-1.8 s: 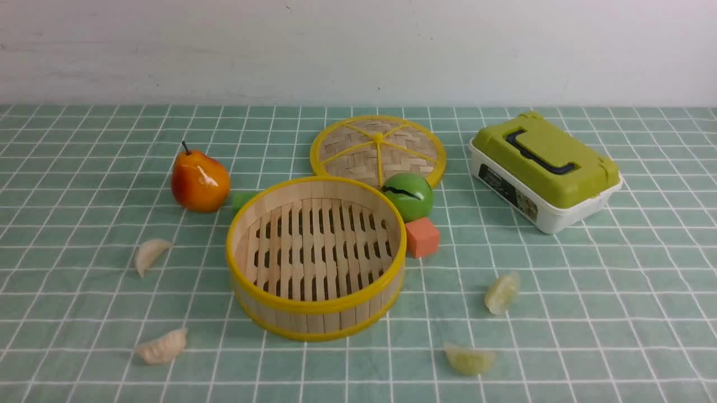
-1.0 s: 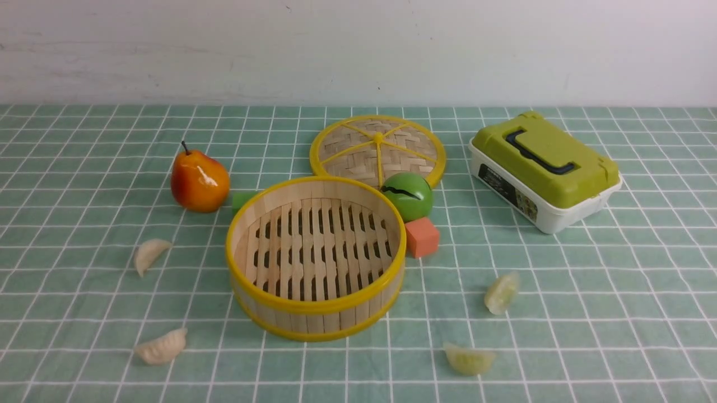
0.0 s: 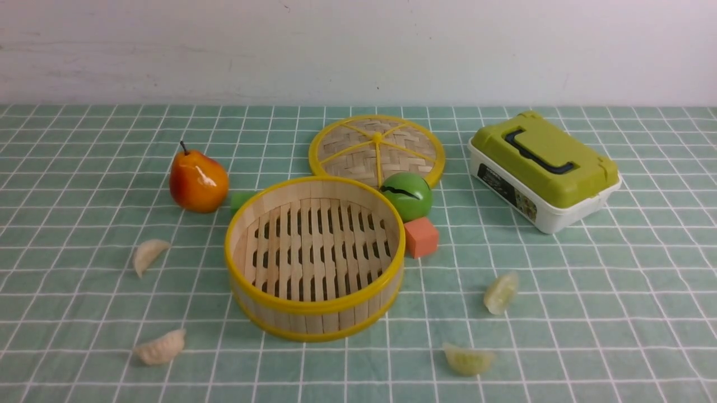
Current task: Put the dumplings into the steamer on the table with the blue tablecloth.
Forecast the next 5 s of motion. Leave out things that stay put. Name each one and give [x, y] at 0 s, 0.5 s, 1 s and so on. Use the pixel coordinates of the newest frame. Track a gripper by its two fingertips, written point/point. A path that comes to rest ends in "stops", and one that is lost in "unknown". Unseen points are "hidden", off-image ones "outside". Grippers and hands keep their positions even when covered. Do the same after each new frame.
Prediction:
white dumpling: [150, 255] [150, 255] [150, 255] [198, 242] [246, 229] [291, 225] [293, 232] stops
white dumpling: [161, 347] [161, 347] [161, 347] [161, 347] [161, 347] [161, 347] [161, 347] [161, 347] [218, 264] [306, 232] [337, 246]
robot's left gripper: outside outside [121, 216]/[121, 216] [126, 246]/[160, 251] [145, 223]/[162, 223] [288, 217]/[303, 217] [222, 192]/[264, 198] [147, 324]/[183, 339] [165, 307]/[183, 312] [345, 211]/[362, 208] [327, 233]/[354, 228]
robot's right gripper: outside outside outside outside [672, 390]/[676, 389] [662, 385]/[668, 383] [656, 386]/[662, 385] [648, 386]/[655, 385] [646, 385]/[655, 383] [644, 378]/[654, 376] [641, 378]/[653, 376]

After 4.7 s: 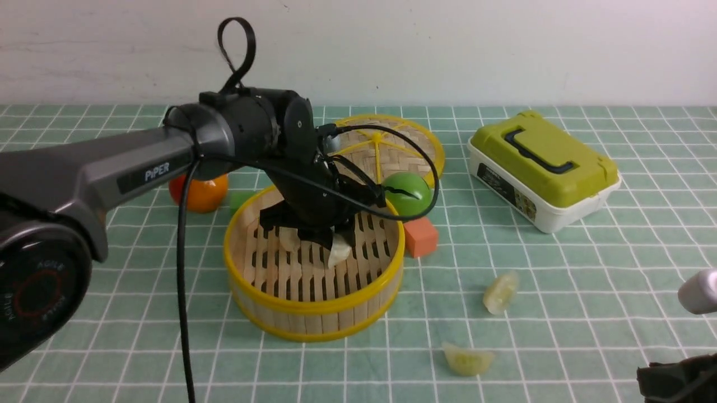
pale green dumpling: [502, 292] [502, 292] [502, 292] [499, 289] [414, 255] hidden hidden [300, 263] stops
pale green dumpling: [468, 359] [468, 359] [468, 359] [468, 359] [468, 359] [468, 359] [468, 359] [468, 359] [468, 359] [370, 246] [326, 255]
robot's left gripper: [340, 245]/[356, 241] [323, 206]/[354, 201] [254, 105]/[257, 105] [20, 362]/[20, 362] outside [35, 378]/[36, 378] [43, 388]/[43, 388] [47, 388]/[47, 388] [52, 383]/[52, 383] stops
robot's right gripper: [644, 379]/[655, 377] [638, 365]/[653, 362] [505, 303]/[545, 298] [471, 290]/[505, 286] [470, 266]/[490, 264] [296, 245]/[317, 245] [287, 240]/[319, 242] [440, 278]/[463, 258] [460, 370]/[471, 350] [350, 241]/[366, 236] [309, 250]/[323, 248]

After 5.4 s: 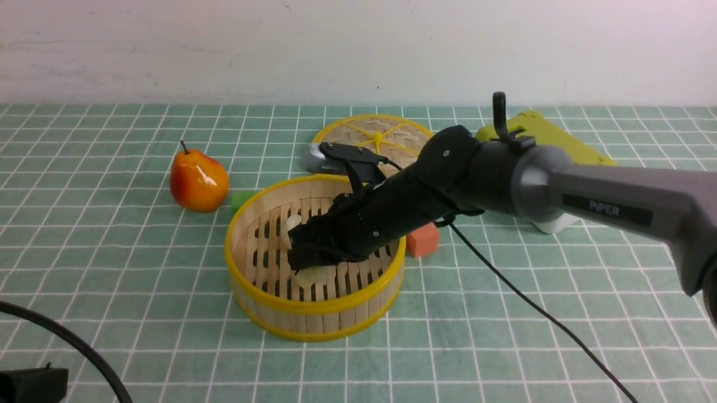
pale green dumpling: [319, 270] [352, 266] [349, 264] stops
robot's left gripper: [53, 383]/[56, 384] [53, 384]/[56, 384] [53, 383]/[57, 384] [2, 364]/[7, 364] outside outside outside stops
robot's right gripper: [295, 261]/[310, 259] [334, 262]/[349, 260] [331, 252]/[352, 250] [423, 126]/[437, 122] outside [662, 351]/[662, 351] outside outside outside outside outside

